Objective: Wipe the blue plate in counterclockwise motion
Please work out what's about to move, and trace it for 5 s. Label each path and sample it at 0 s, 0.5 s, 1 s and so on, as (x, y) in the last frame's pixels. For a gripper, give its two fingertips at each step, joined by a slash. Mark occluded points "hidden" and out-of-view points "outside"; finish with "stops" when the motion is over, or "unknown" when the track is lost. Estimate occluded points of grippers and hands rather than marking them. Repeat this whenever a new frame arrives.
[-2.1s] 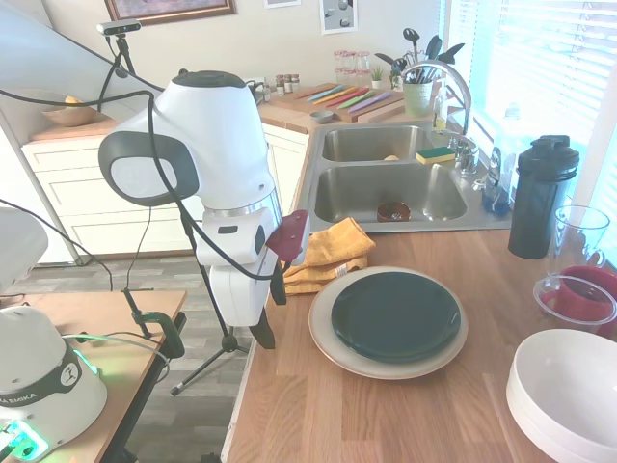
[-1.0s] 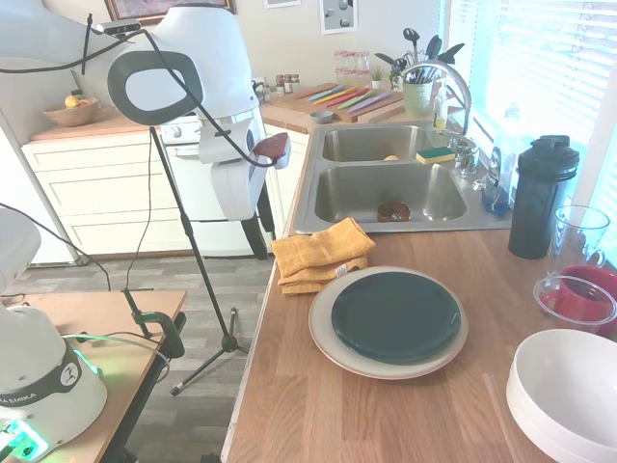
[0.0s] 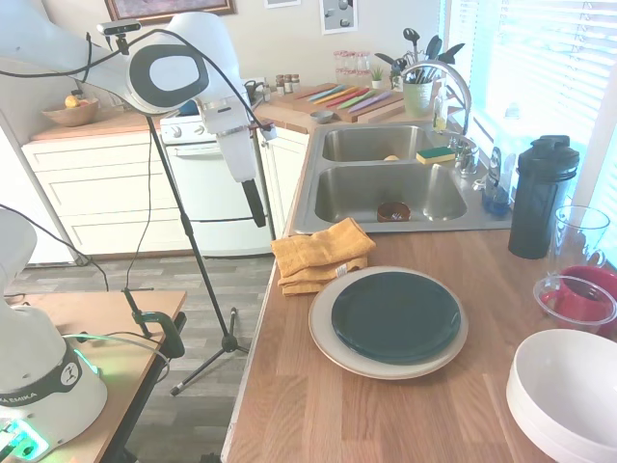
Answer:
orange towel: (321, 257) (321, 257) (321, 257) (321, 257) (321, 257) (321, 257) (322, 257) (324, 255) (326, 253) (331, 238) (342, 230)
robot gripper: (261, 227)/(263, 212) (267, 233)/(268, 218) (274, 240)/(274, 225) (280, 245)/(279, 230) (285, 248)/(286, 231) (291, 250)/(293, 232) (296, 248)/(299, 231) (302, 240)/(304, 229) (308, 231)/(308, 226) (317, 212)/(319, 206) (332, 199)/(333, 193)

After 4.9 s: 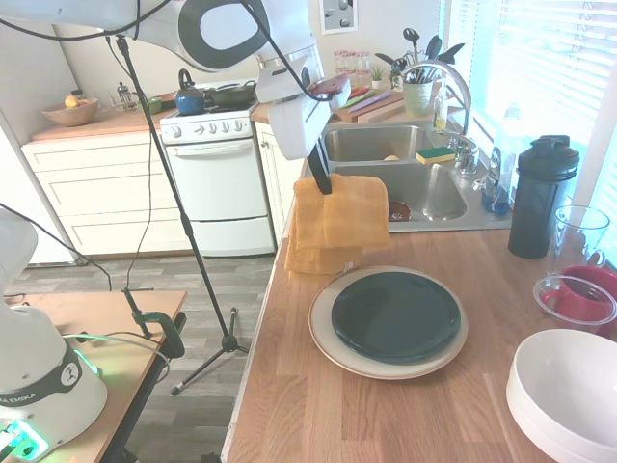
orange towel: (336, 225) (363, 250) (386, 274) (390, 288) (383, 300) (392, 308) (378, 295) (369, 307) (377, 336) (399, 328) (390, 299)
robot gripper: (326, 194)/(328, 188) (355, 218)/(356, 212) (378, 240)/(379, 233) (376, 254)/(377, 248) (362, 276)/(362, 270) (371, 293)/(371, 286) (358, 278)/(359, 272) (340, 294)/(341, 288) (340, 332)/(342, 325) (373, 307)/(373, 300) (370, 272)/(372, 266)

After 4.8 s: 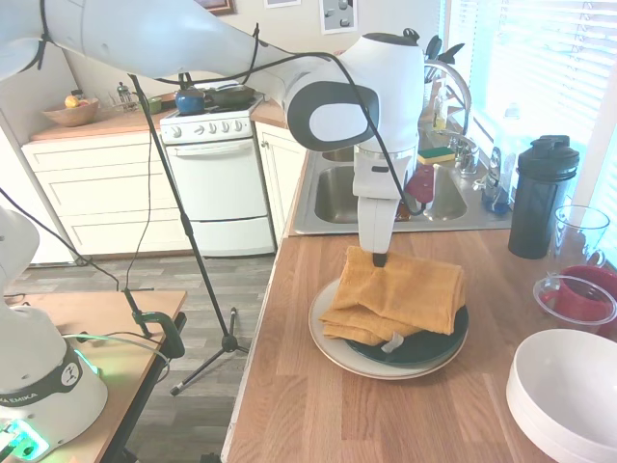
orange towel: (395, 296) (383, 304) (386, 312) (415, 320) (416, 308) (402, 297) (390, 308) (396, 324) (408, 342) (416, 389) (420, 420)
robot gripper: (379, 266)/(380, 260) (358, 281)/(359, 276) (358, 292)/(359, 286) (389, 296)/(390, 290) (395, 284)/(396, 277) (381, 278)/(382, 272) (360, 299)/(361, 292) (363, 311)/(364, 304) (372, 322)/(374, 314) (387, 385)/(388, 376) (407, 443)/(408, 433)

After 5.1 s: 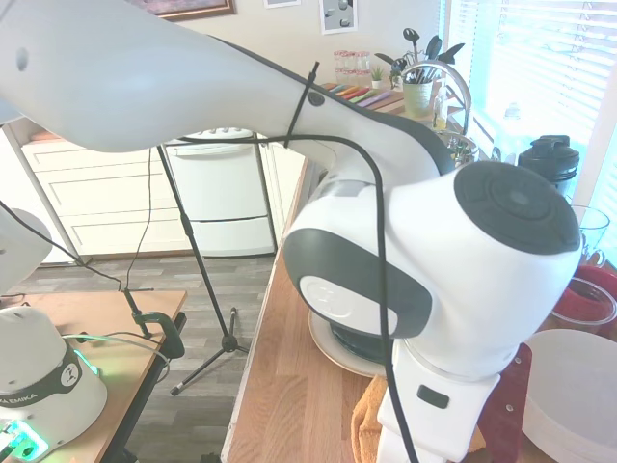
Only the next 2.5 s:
orange towel: (420, 424) (424, 421) (427, 417) (429, 414) (431, 405) (432, 402)
robot gripper: (412, 453)/(413, 444) (419, 456)/(418, 435) (422, 458)/(420, 425) (424, 461)/(419, 412) (414, 447)/(412, 386) (358, 386)/(370, 327)

